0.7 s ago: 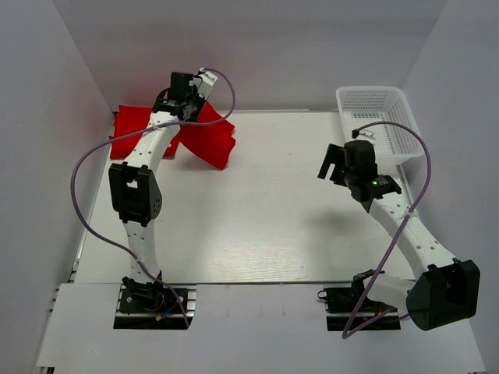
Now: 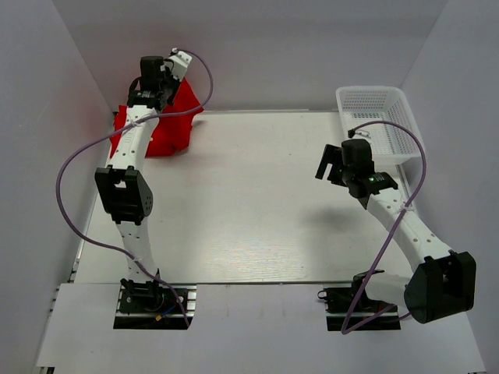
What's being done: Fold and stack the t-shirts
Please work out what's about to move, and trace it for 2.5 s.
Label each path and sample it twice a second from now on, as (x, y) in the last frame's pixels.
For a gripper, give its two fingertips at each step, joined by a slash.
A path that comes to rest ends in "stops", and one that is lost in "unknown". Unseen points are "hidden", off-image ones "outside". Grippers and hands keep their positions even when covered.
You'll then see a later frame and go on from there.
folded red t-shirt: (172, 118) (161, 116) (155, 121) (153, 126) stops
robot's left gripper: (168, 91)/(168, 91) (149, 88)/(149, 88) (133, 98)/(133, 98) (103, 108)/(128, 111) (114, 113)/(139, 111) (178, 178)/(201, 176)
robot's right gripper: (320, 170)/(344, 176) (319, 166)/(343, 172) (317, 161)/(341, 167) (312, 159)/(336, 164) (311, 159)/(335, 164) (315, 186)/(338, 190)

